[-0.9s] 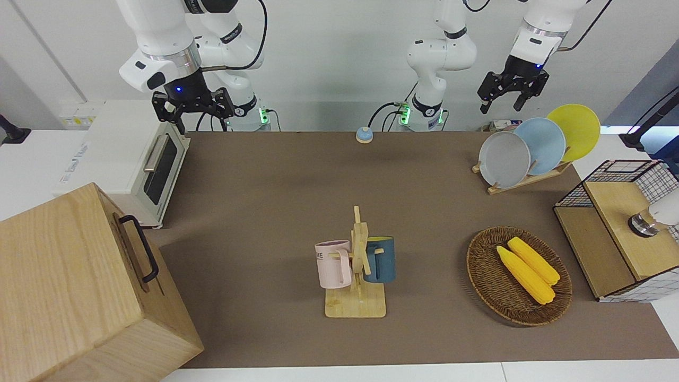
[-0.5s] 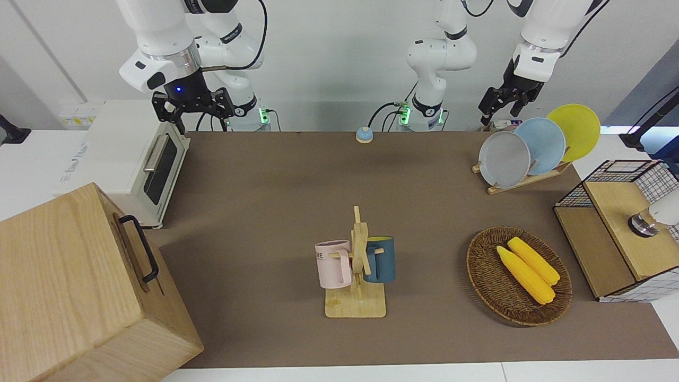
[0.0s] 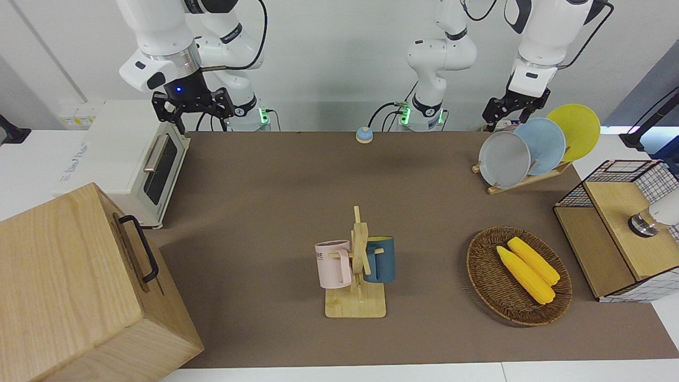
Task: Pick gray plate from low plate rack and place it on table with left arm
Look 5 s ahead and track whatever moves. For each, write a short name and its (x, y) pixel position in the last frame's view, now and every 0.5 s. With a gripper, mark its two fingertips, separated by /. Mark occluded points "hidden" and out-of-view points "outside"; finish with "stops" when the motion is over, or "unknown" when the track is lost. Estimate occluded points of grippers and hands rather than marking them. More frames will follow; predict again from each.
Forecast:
gray plate: (505, 158) (505, 158) (505, 158) (505, 158) (505, 158) (505, 157) (512, 147) (478, 153) (447, 161) (440, 179) (434, 185)
robot's left gripper: (491, 130)/(522, 121) (494, 139)/(525, 130) (499, 142)/(530, 134) (506, 144)/(536, 136) (519, 146)/(532, 142) (524, 146)/(526, 145) (532, 133)/(535, 132) (507, 136)/(509, 135) (467, 150)/(469, 150) (461, 170)/(463, 169) (454, 174)/(456, 174)

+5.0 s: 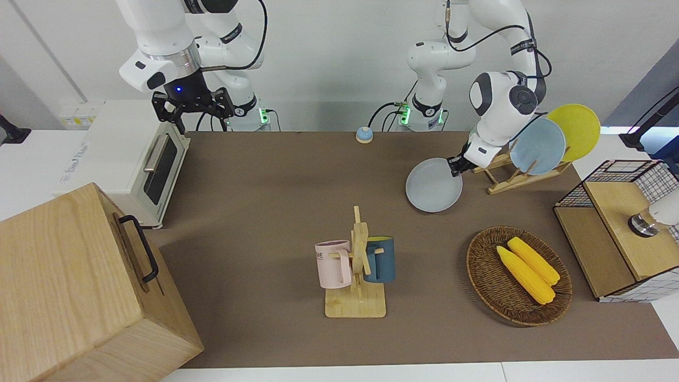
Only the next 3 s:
robot's left gripper: (454, 174)/(456, 174) (444, 170)/(447, 170) (438, 173)/(461, 169) (458, 167)/(484, 162) (487, 140)/(513, 134) (491, 139)/(517, 132) (487, 128)/(518, 123)

